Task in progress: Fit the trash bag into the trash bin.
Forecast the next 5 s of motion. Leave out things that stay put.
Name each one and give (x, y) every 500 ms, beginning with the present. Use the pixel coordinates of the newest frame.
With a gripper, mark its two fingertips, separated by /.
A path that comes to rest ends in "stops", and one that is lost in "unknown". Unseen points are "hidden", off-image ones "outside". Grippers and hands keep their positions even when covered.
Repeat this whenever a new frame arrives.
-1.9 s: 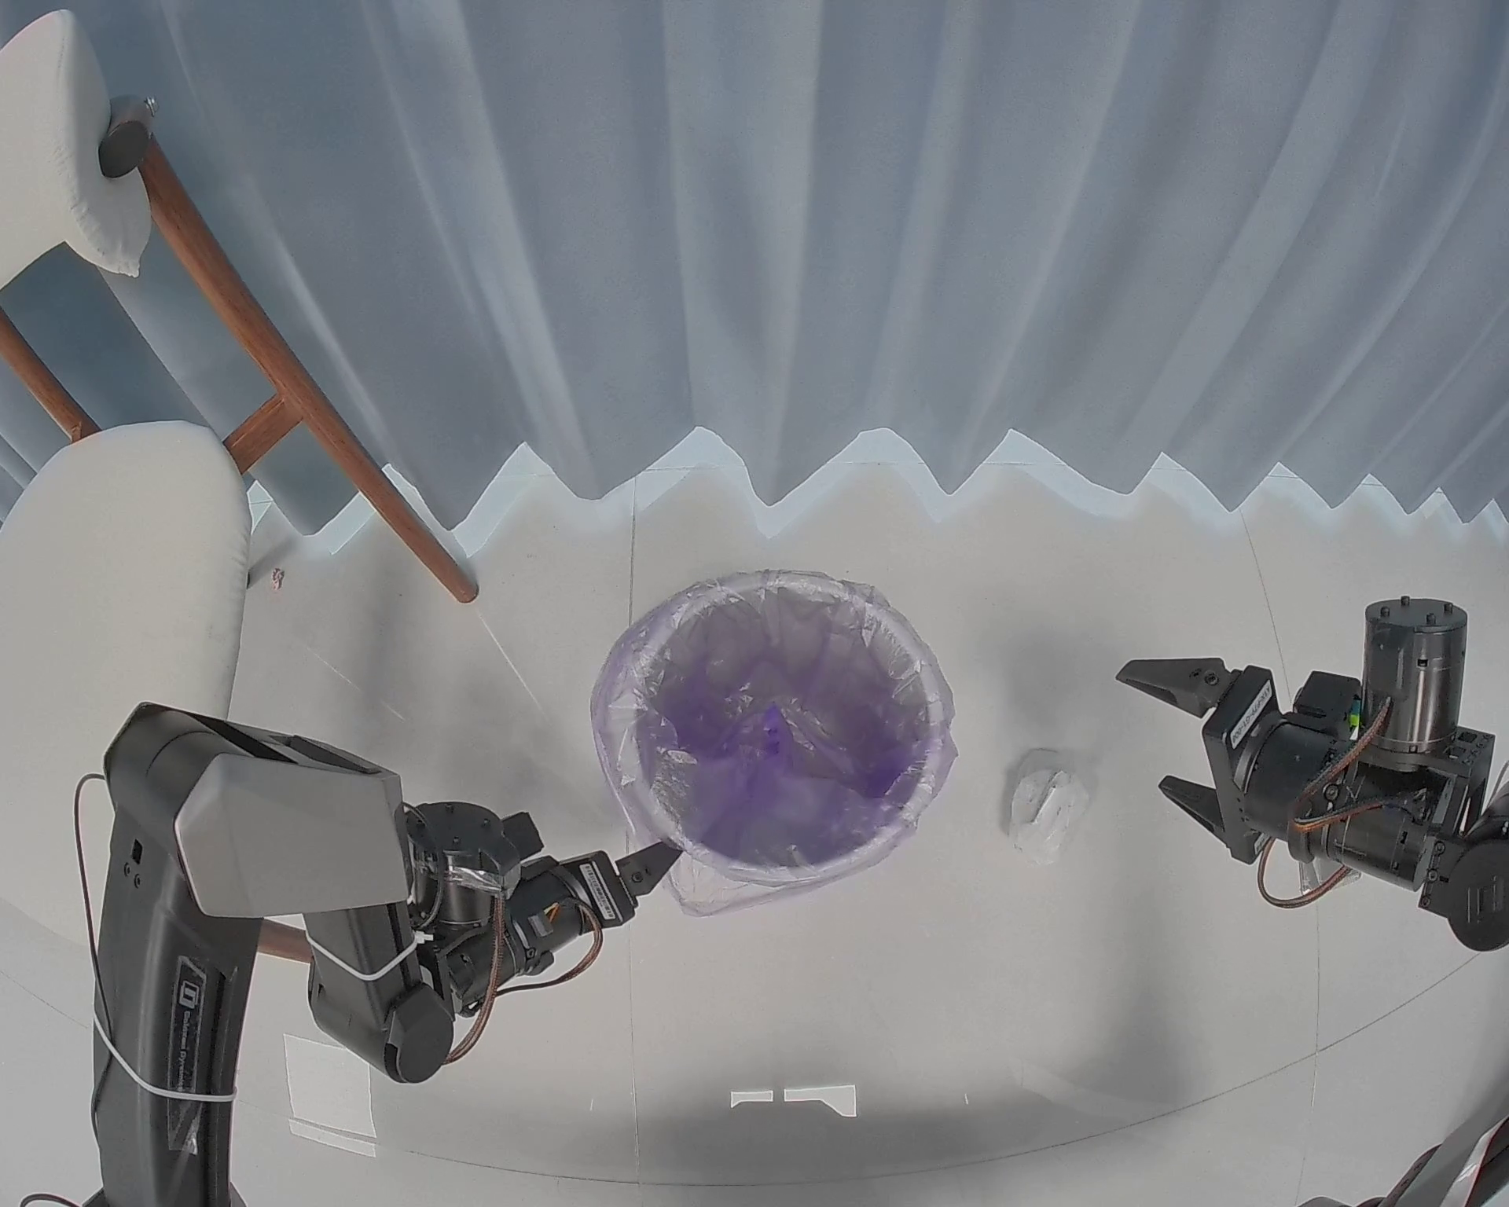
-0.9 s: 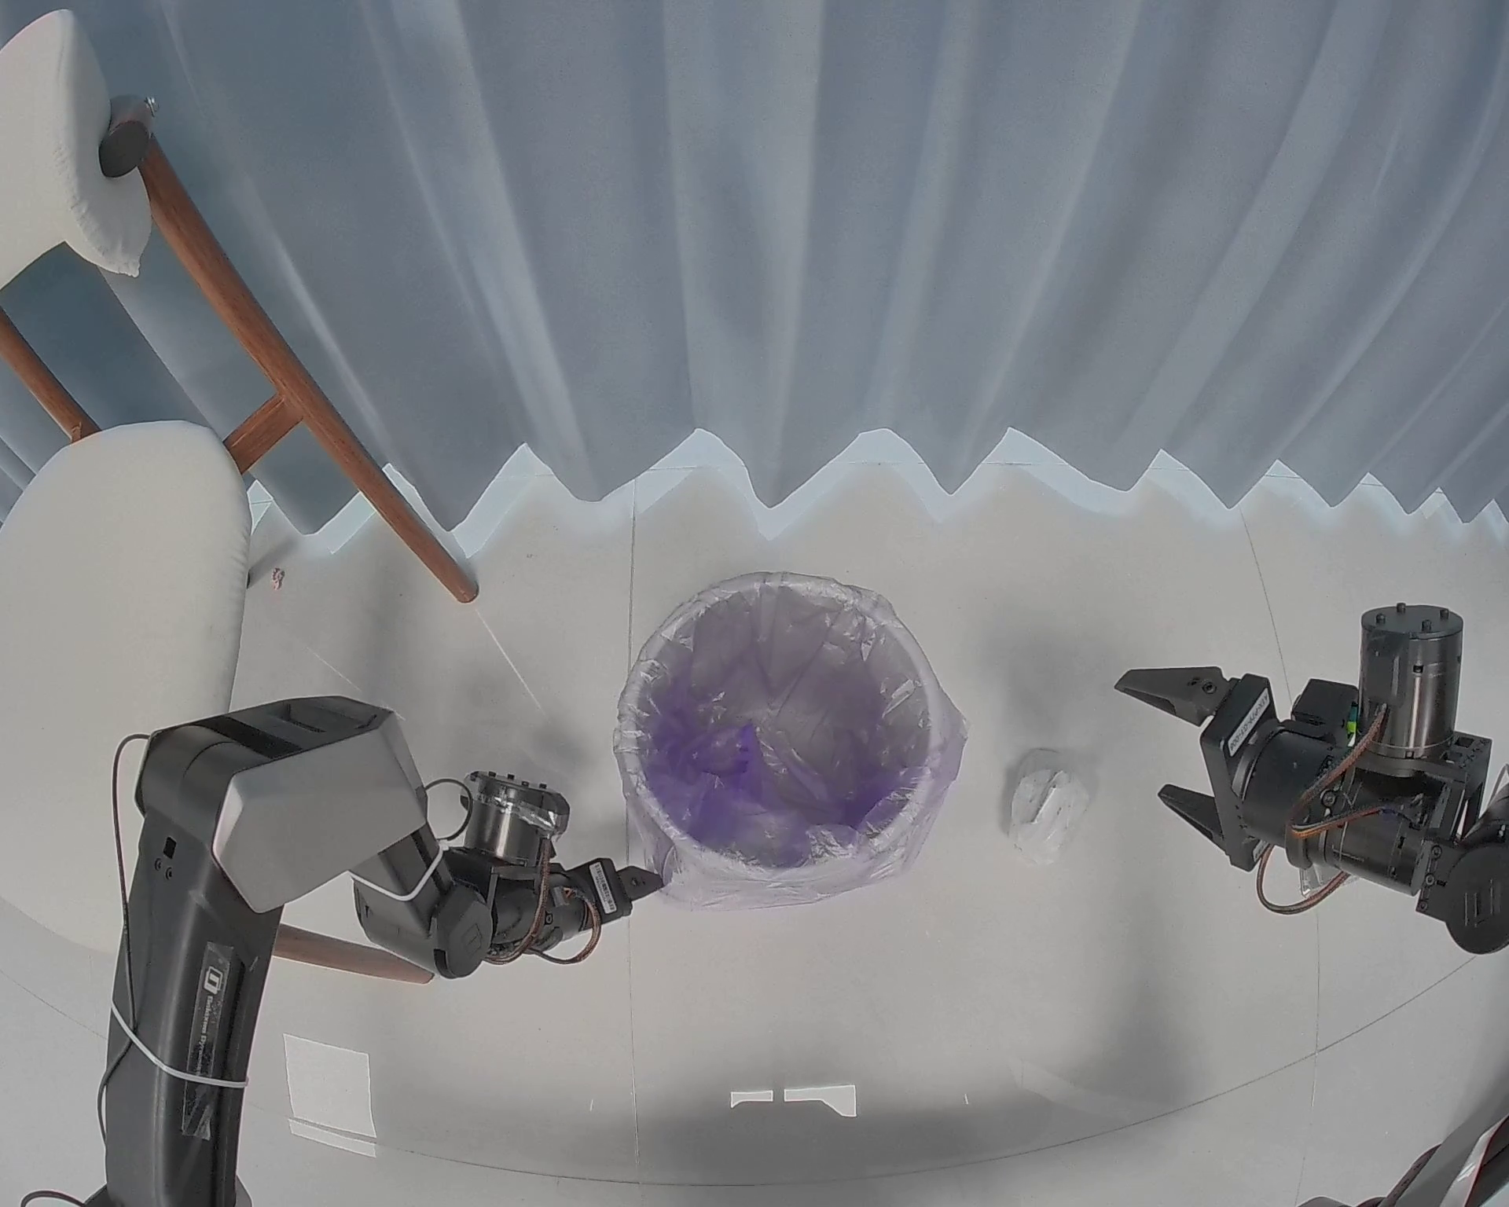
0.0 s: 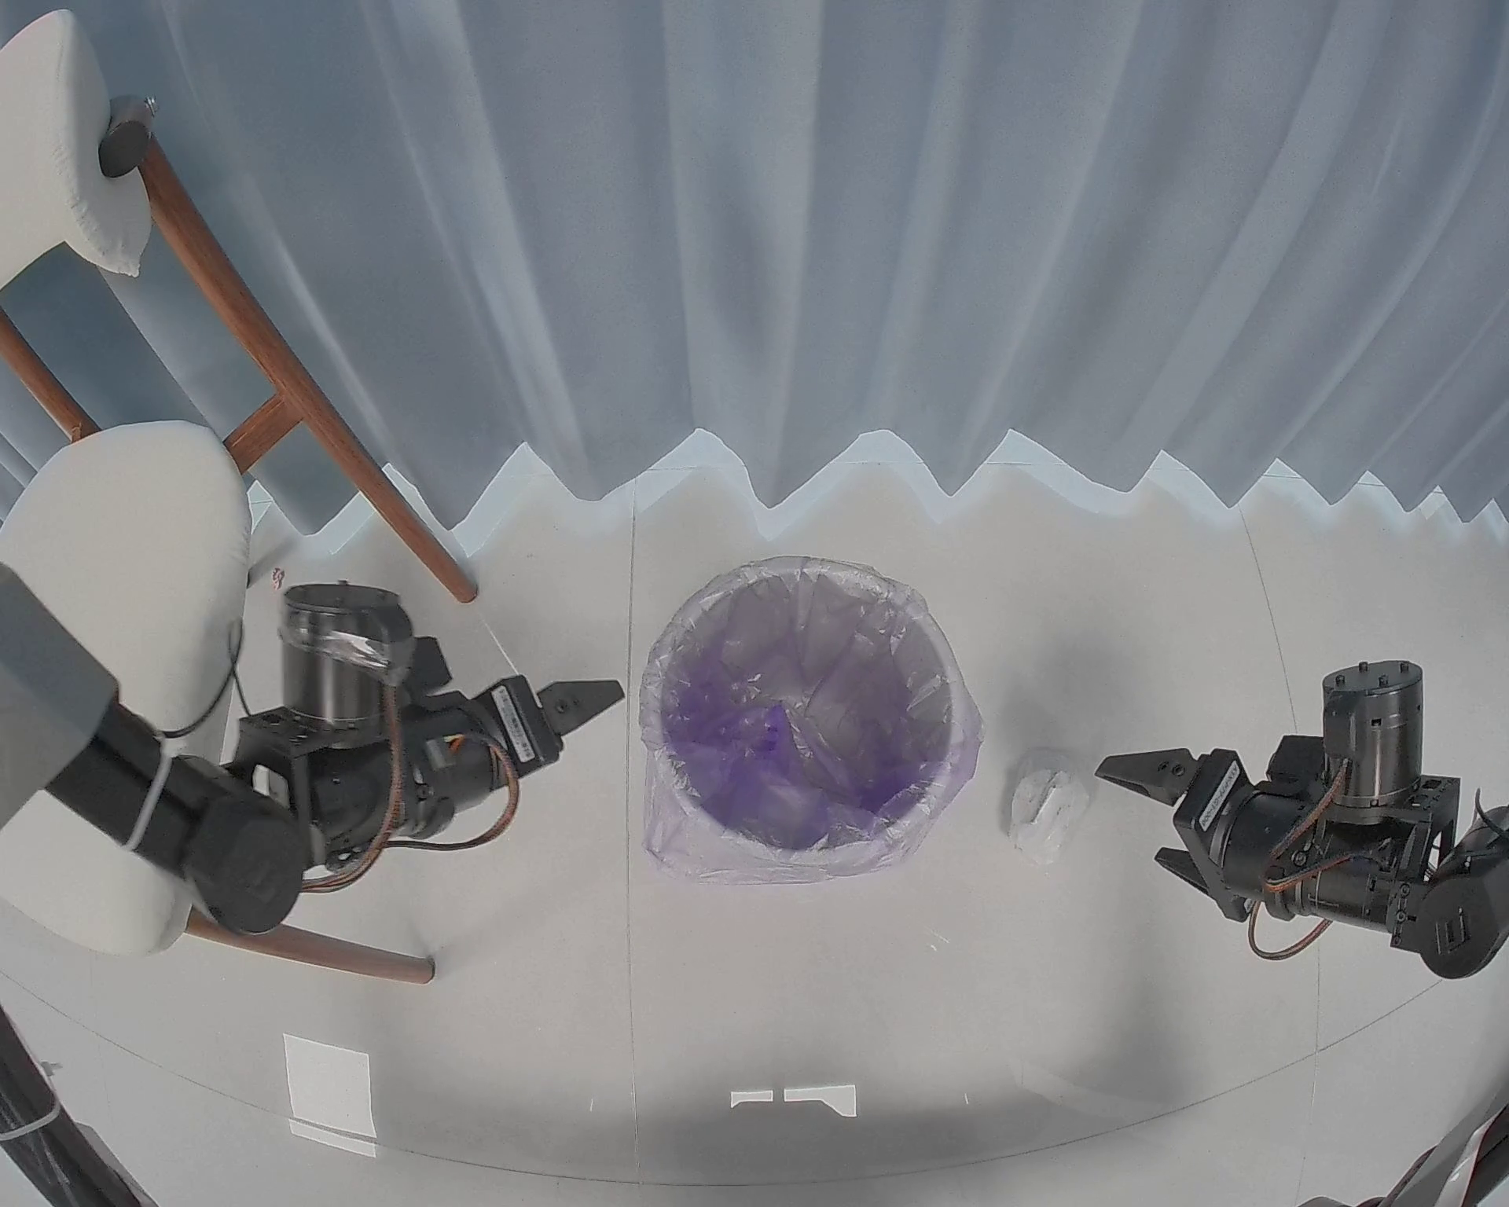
purple trash bag: (806, 721) (806, 721) (806, 721) (786, 744) (805, 843) (829, 928) (844, 966) (859, 999) (876, 1010) (894, 1021) (896, 1004)
round white trash bin: (804, 717) (804, 717) (804, 717) (791, 745) (816, 846) (843, 934) (860, 977) (875, 1013) (888, 1022) (901, 1030) (915, 1004)
robot's left gripper: (522, 744)/(615, 692) (396, 702)/(471, 637) (257, 743)/(300, 681) (210, 736)/(249, 670) (207, 739)/(259, 680) (348, 842)/(395, 793) (497, 969)/(545, 949) (548, 1028)/(620, 1067) (562, 973)/(657, 1001) (559, 983)/(661, 999) (502, 1033)/(601, 1044)
robot's right gripper: (1105, 776)/(1163, 860) (1022, 730)/(1090, 817) (905, 760)/(998, 823) (905, 804)/(923, 814) (947, 815)/(962, 819) (1017, 931)/(1029, 927) (1043, 946)/(1054, 940) (1040, 952)/(1051, 945) (1045, 951)/(1056, 944) (1053, 949)/(1063, 941) (1074, 908)/(1083, 902)

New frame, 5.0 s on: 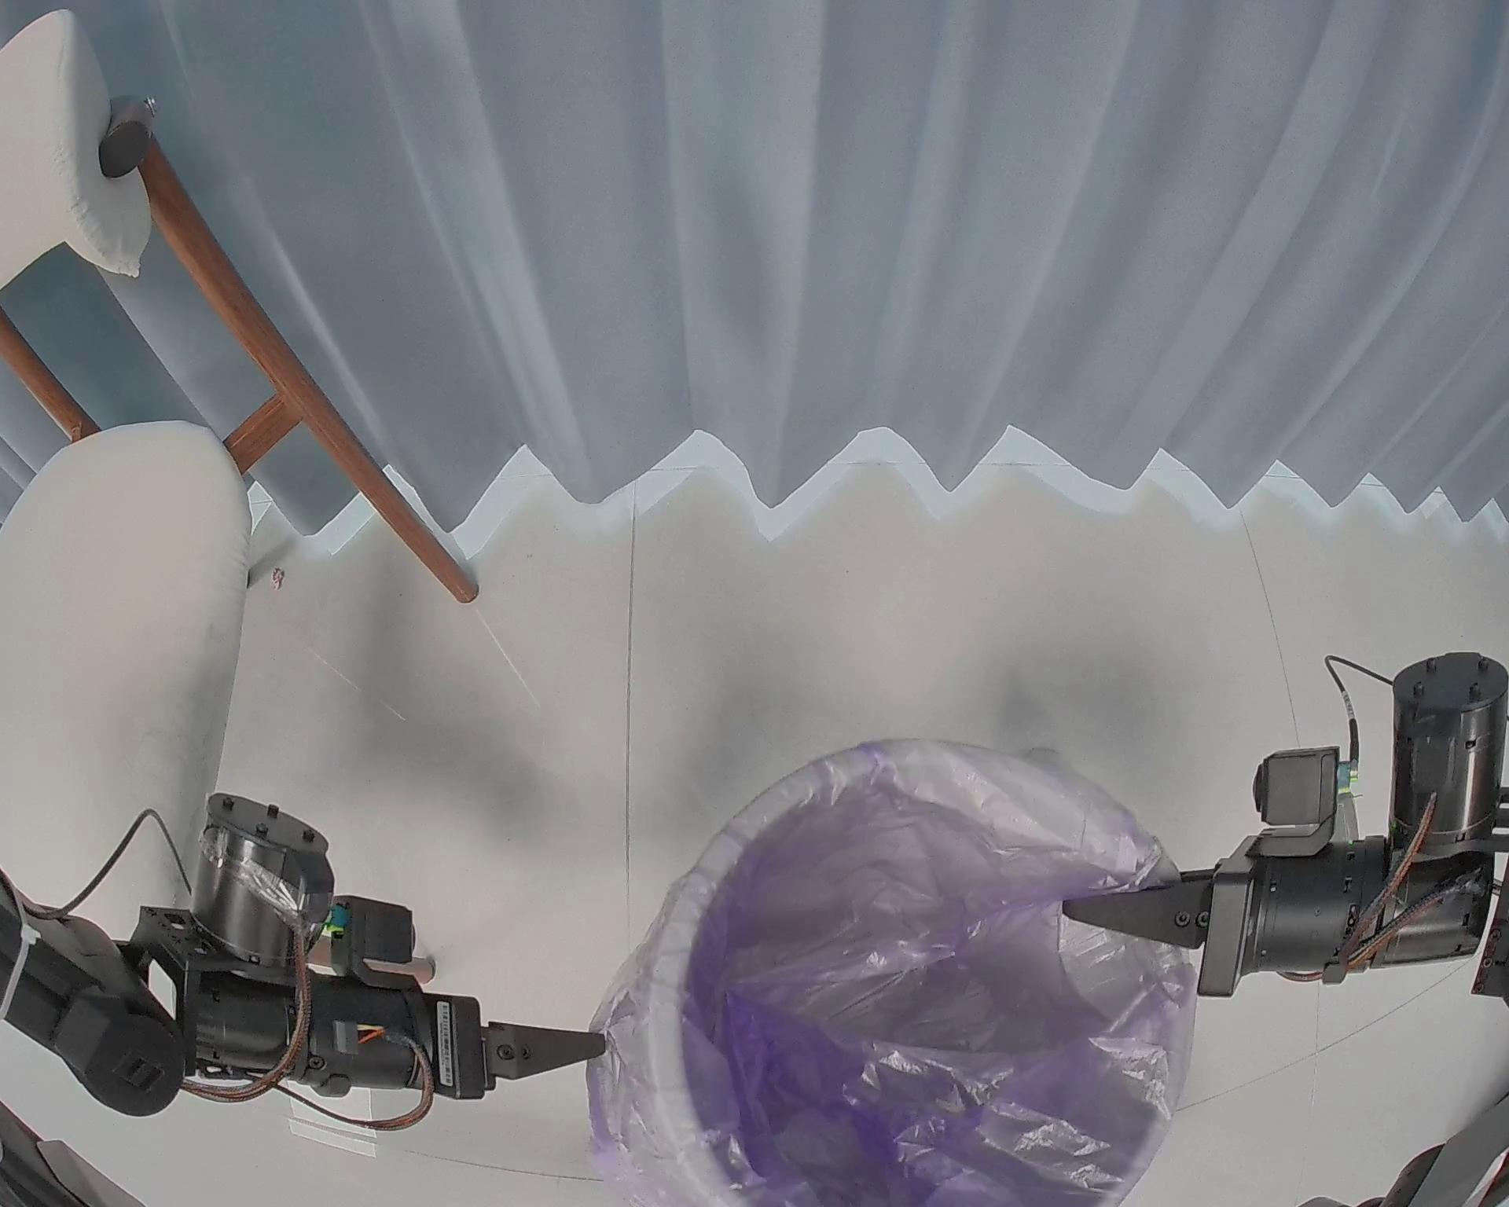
purple trash bag: (896, 1004) (889, 896) (868, 787) (825, 760) (800, 781) (795, 785) (795, 785) (799, 785) (775, 710) (733, 661) (693, 662)
round white trash bin: (915, 1004) (929, 877) (885, 777) (827, 757) (799, 777) (795, 780) (795, 780) (799, 780) (771, 700) (724, 647) (680, 648)
robot's left gripper: (502, 1033)/(601, 1044) (456, 970)/(524, 934) (345, 883)/(378, 830) (210, 858)/(237, 787) (201, 848)/(258, 815) (356, 868)/(457, 851) (534, 876)/(651, 850) (635, 831)/(738, 797) (656, 773)/(668, 765) (571, 701)/(583, 690) (513, 762)/(525, 750)
robot's right gripper: (1074, 908)/(1083, 902) (1095, 825)/(1104, 828) (1056, 768)/(1069, 772) (955, 765)/(968, 769) (892, 775)/(977, 803) (972, 767)/(1063, 812) (1074, 795)/(1156, 844) (1074, 849)/(1158, 887) (1040, 941)/(1133, 962) (947, 954)/(1049, 958) (831, 885)/(937, 885)

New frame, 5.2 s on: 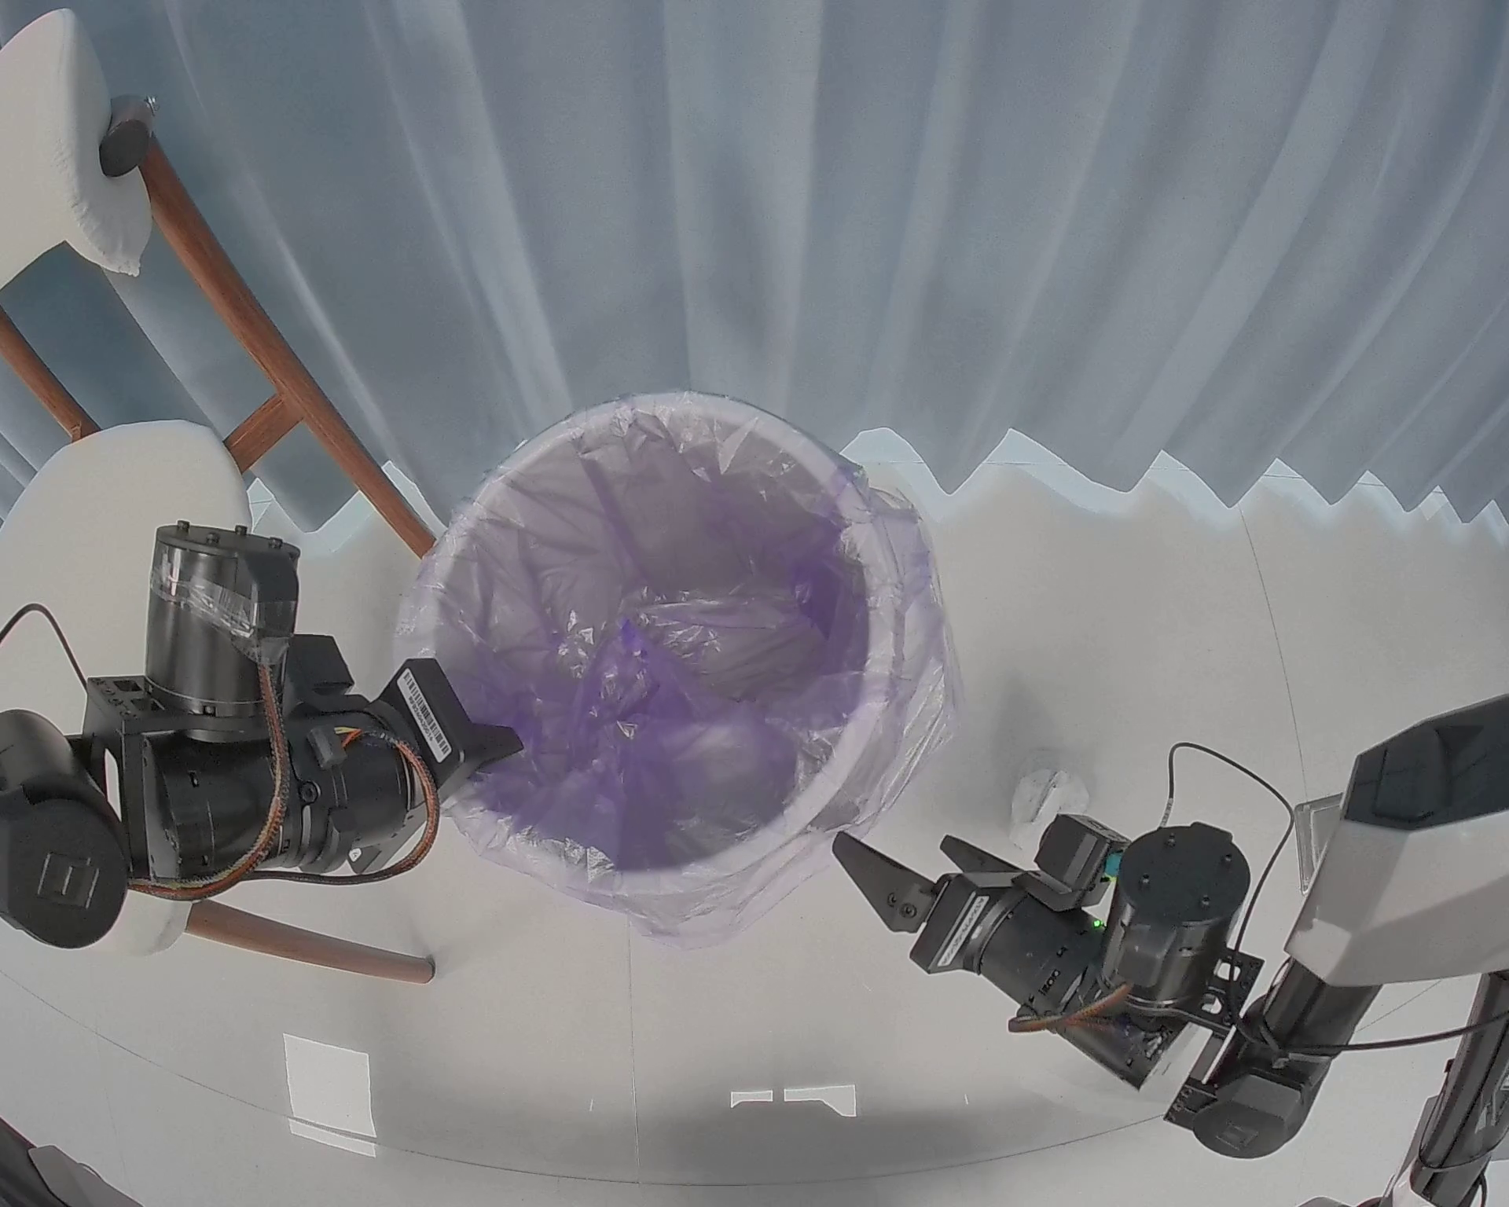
purple trash bag: (677, 662) (672, 634) (667, 634) (653, 606) (666, 602) (679, 597) (776, 685) (841, 776) (835, 813) stops
round white trash bin: (663, 648) (656, 622) (653, 620) (653, 596) (665, 596) (677, 596) (776, 683) (844, 772) (838, 806) stops
robot's left gripper: (506, 755)/(518, 743) (491, 737)/(503, 724) (489, 734)/(501, 721) (509, 738)/(521, 725) (518, 743)/(530, 730) (510, 732)/(522, 718) (607, 763)/(622, 757) (697, 809)/(711, 805) (675, 849)/(718, 839) (607, 798)/(726, 765) (350, 737)/(451, 684)
robot's right gripper: (847, 844)/(950, 850) (889, 828)/(984, 845) (872, 831)/(966, 838) (833, 753)/(926, 771) (892, 720)/(977, 751) (913, 803)/(998, 827) (1122, 820)/(1198, 848) (1193, 787)/(1260, 825) (1170, 794)/(1240, 831) (1153, 821)/(1227, 855) (1153, 773)/(1225, 806)

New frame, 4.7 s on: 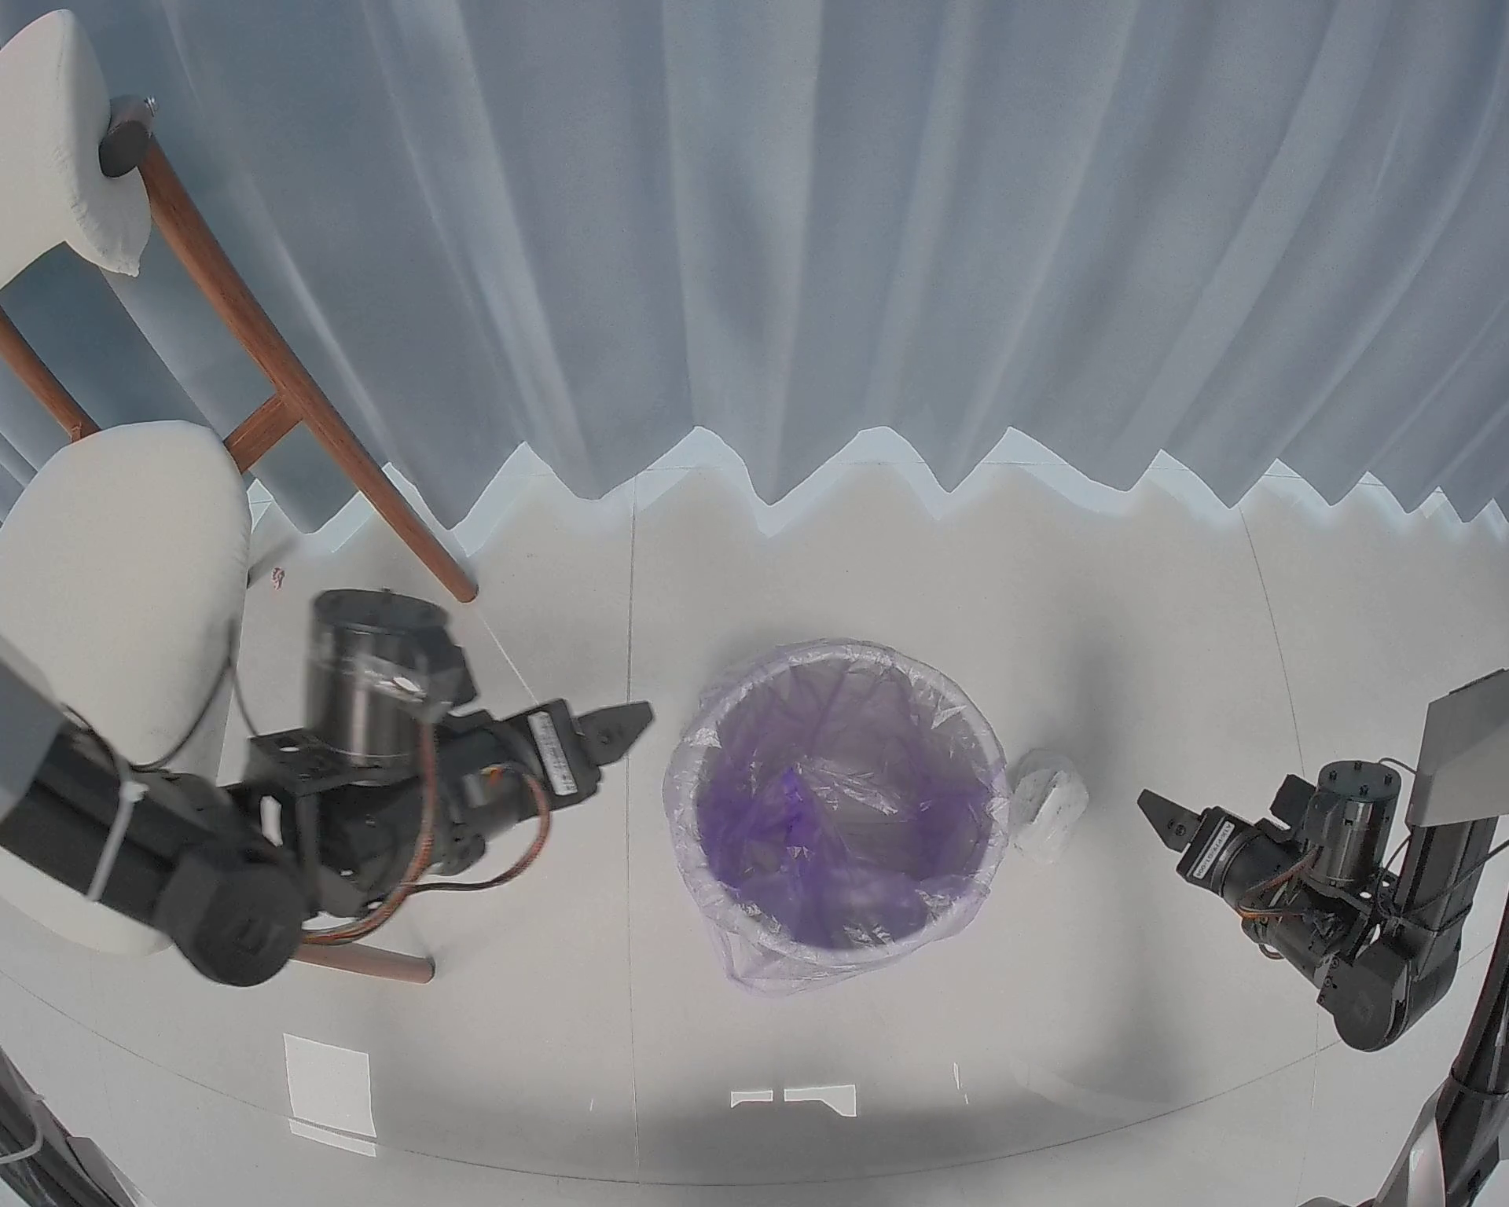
crumpled white paper: (1047, 809) (1047, 809) (1047, 809) (1047, 809) (1047, 809) (1046, 808) (1045, 806) (1129, 753) (1169, 724) (1079, 737) (937, 751)
robot's left gripper: (526, 757)/(645, 715) (293, 737)/(383, 677) (229, 801)/(277, 728) (181, 776)/(217, 702) (160, 743)/(204, 662) (179, 699)/(239, 620) (187, 700)/(252, 624) (177, 710)/(249, 648) (150, 760)/(227, 730) (121, 964)/(218, 1014) (54, 1013)/(148, 1042)
robot's right gripper: (1147, 802)/(1221, 836) (1164, 766)/(1239, 802) (1253, 651)/(1323, 736) (1190, 720)/(1277, 770) (1076, 740)/(1158, 772) (1020, 748)/(1097, 775) (1043, 783)/(1058, 789) (1134, 726)/(1141, 733) (1207, 626)/(1216, 633) (1060, 706)/(1072, 702) (885, 703)/(898, 699)

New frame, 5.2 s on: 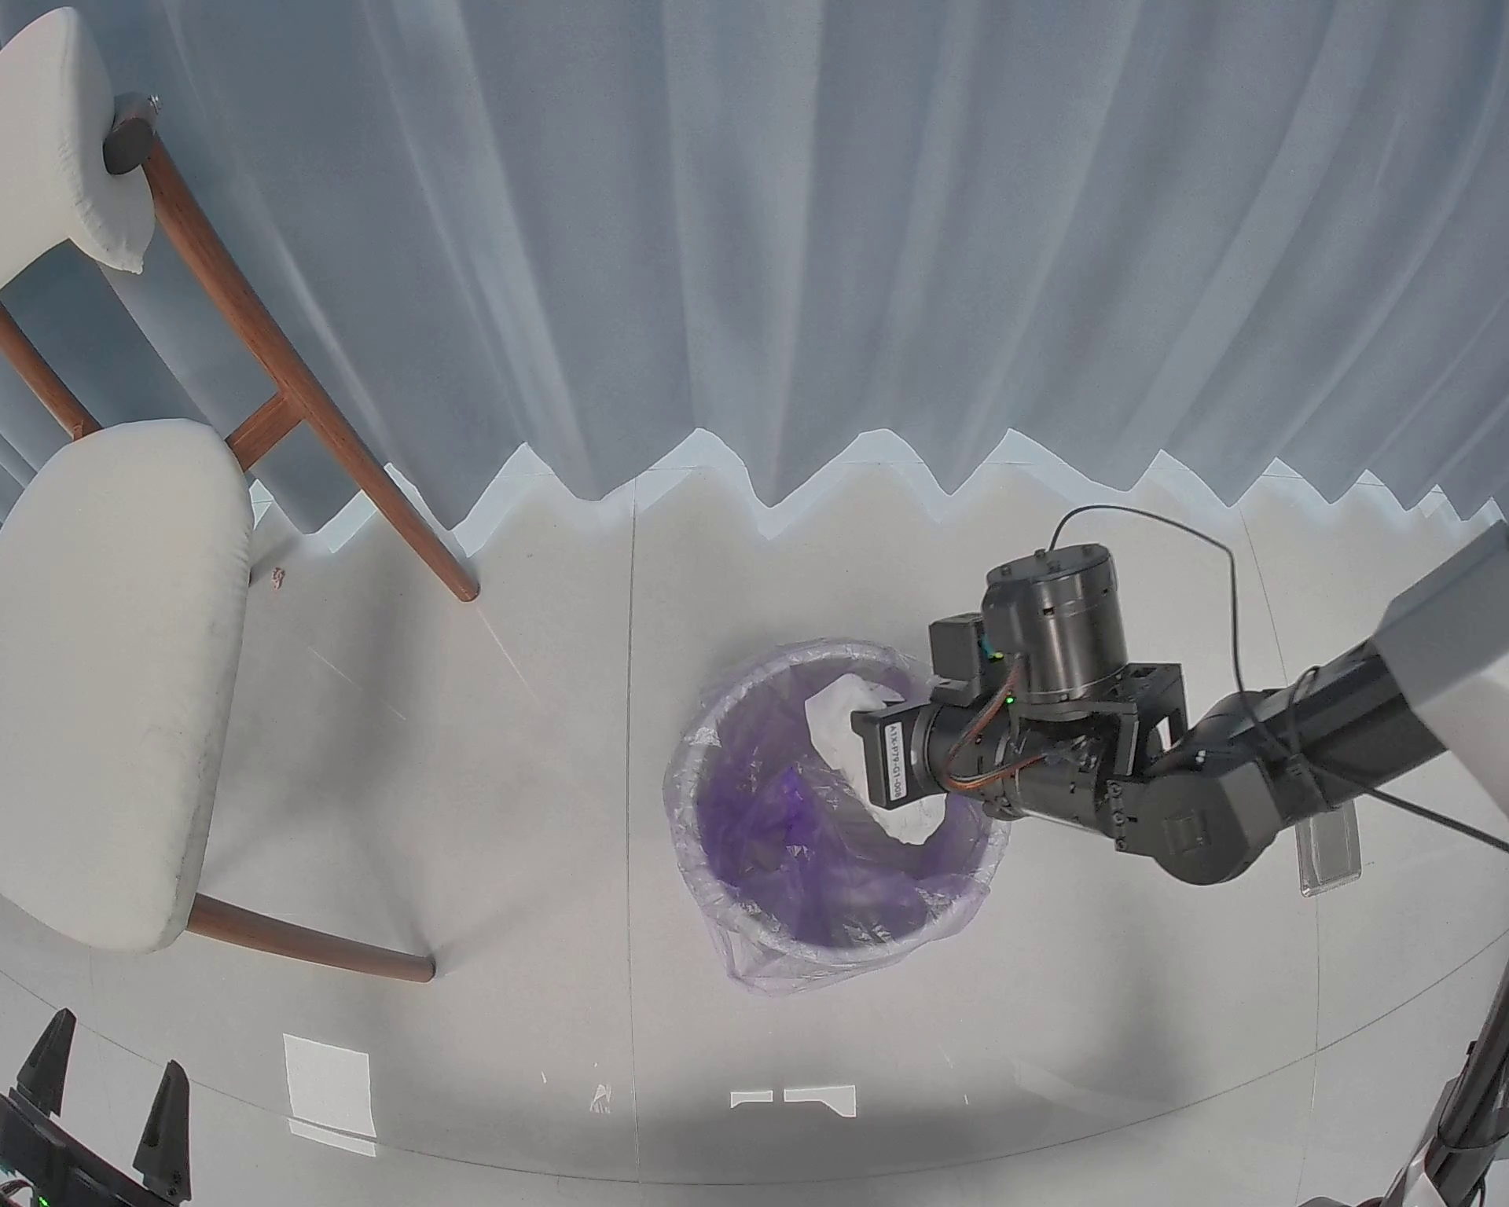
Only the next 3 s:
crumpled white paper: (879, 757) (858, 776) (836, 796) stops
robot's right gripper: (863, 721)/(875, 718) (812, 742)/(842, 734) (859, 675)/(979, 661) (1274, 618)/(1367, 635) (1462, 836)/outside (1422, 1004)/(1500, 958) (1427, 1004)/(1505, 957)

